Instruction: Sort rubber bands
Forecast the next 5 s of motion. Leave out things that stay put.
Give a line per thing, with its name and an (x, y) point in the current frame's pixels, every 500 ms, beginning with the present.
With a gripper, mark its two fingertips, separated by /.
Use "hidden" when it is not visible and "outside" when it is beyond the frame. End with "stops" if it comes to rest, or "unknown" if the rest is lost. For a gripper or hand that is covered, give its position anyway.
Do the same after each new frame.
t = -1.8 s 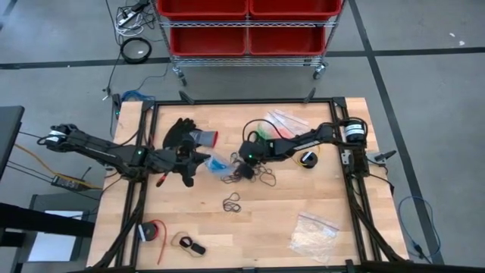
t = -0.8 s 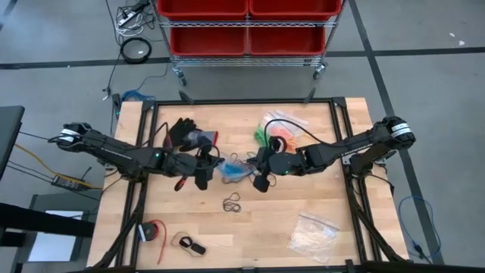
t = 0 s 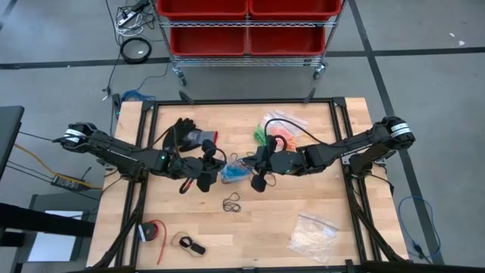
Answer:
robot's right gripper: (243, 160)/(243, 160) (237, 164)/(237, 164) (231, 168)/(231, 168) (230, 166)/(230, 166) (232, 169)/(232, 168) (231, 175)/(233, 170) (231, 174)/(233, 169) (231, 174)/(233, 169) (232, 175)/(233, 170) (235, 176)/(236, 171) (238, 177)/(240, 171)

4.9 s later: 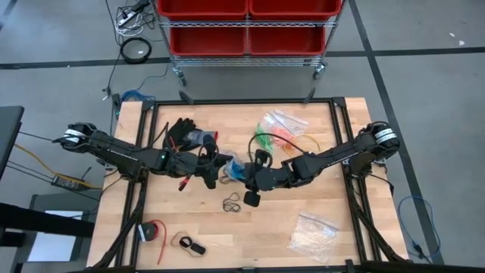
clear bag of blue rubber bands: (236, 166) (238, 166) (241, 167) (242, 172) (242, 171) (242, 177) (242, 184) (242, 184) (241, 182) (241, 185) (247, 194)
robot's left gripper: (233, 158)/(233, 158) (236, 155)/(236, 156) (236, 155)/(236, 156) (238, 162)/(238, 163) (239, 162)/(239, 163) (238, 163)/(238, 164) (234, 180)/(234, 180) (236, 176)/(235, 177) (236, 175)/(236, 175) (235, 177)/(235, 178) (226, 179)/(223, 188)
robot's right gripper: (236, 179)/(238, 173) (259, 180)/(260, 176) (262, 191)/(264, 186) (258, 183)/(260, 180) (255, 182)/(257, 179) (254, 180)/(254, 180) (254, 187)/(254, 187) (254, 188)/(254, 188) (254, 188)/(254, 188) (254, 188)/(254, 188) (256, 194)/(256, 194)

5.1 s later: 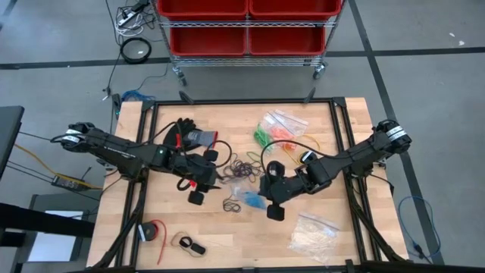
clear bag of blue rubber bands: (249, 196) (247, 203) (251, 180) (249, 186) (243, 193) (244, 191) stops
robot's left gripper: (223, 180)/(221, 188) (223, 179)/(222, 183) (226, 177)/(226, 183) (225, 173)/(225, 180) (227, 176)/(226, 182) (232, 183)/(232, 189) (232, 181)/(232, 188) (231, 180)/(231, 187) (231, 179)/(231, 186) (231, 182)/(231, 184) (230, 189)/(230, 189)
robot's right gripper: (259, 194)/(259, 194) (259, 190)/(259, 190) (261, 188)/(261, 188) (260, 189)/(260, 189) (254, 190)/(254, 190) (253, 187)/(253, 187) (253, 186)/(253, 186) (253, 187)/(253, 187) (255, 187)/(255, 187) (255, 187)/(255, 187) (259, 188)/(259, 188)

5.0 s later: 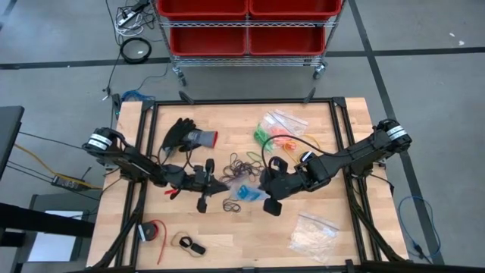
clear bag of blue rubber bands: (246, 190) (244, 190) (243, 189) (234, 188) (234, 190) (235, 190) (236, 190) (236, 191) (236, 191) (238, 190) (239, 188)
robot's left gripper: (230, 189)/(230, 189) (223, 186)/(223, 186) (222, 184)/(222, 184) (223, 184)/(223, 184) (224, 186)/(224, 186) (225, 185)/(225, 185) (225, 185)/(225, 185) (225, 184)/(225, 184) (225, 182)/(225, 183) (220, 173)/(219, 183) (234, 181)/(231, 192)
robot's right gripper: (259, 188)/(259, 188) (262, 188)/(262, 188) (260, 187)/(260, 187) (259, 189)/(260, 185) (252, 196)/(253, 186) (259, 199)/(261, 190) (258, 194)/(260, 186) (257, 191)/(257, 190) (260, 190)/(260, 190) (258, 190)/(258, 190) (249, 184)/(249, 184)

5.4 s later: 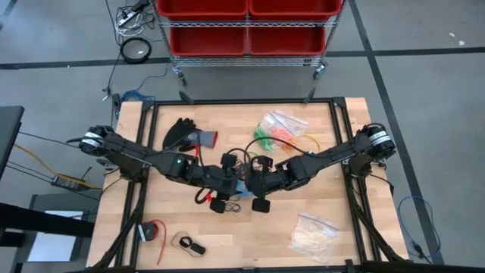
robot's left gripper: (245, 180)/(242, 191) (247, 182)/(244, 192) (247, 177)/(245, 185) (245, 183)/(244, 187) (244, 176)/(244, 177) (238, 178)/(238, 178) (237, 179)/(237, 179) (238, 180)/(237, 180) (237, 181)/(237, 181) (235, 179)/(235, 179) (232, 176)/(232, 177)
robot's right gripper: (249, 185)/(249, 185) (248, 184)/(248, 184) (247, 184)/(247, 184) (247, 182)/(247, 182) (245, 181)/(245, 181) (251, 181)/(251, 181) (246, 184)/(247, 180) (240, 187)/(242, 180) (241, 182)/(241, 182) stops

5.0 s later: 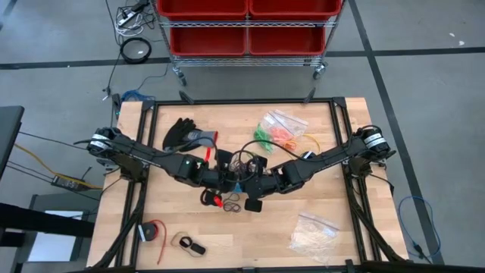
robot's left gripper: (232, 176)/(232, 177) (228, 172)/(228, 174) (227, 173)/(227, 173) (227, 173)/(227, 174) (227, 174)/(227, 174) (228, 174)/(228, 174) (229, 174)/(229, 174) (230, 173)/(229, 176) (223, 172)/(223, 172) (222, 169)/(221, 175) (214, 170)/(214, 171)
robot's right gripper: (242, 182)/(242, 182) (242, 182)/(242, 182) (242, 181)/(242, 181) (240, 183)/(241, 175) (242, 178)/(244, 170) (238, 179)/(239, 172) (241, 177)/(241, 177) stops

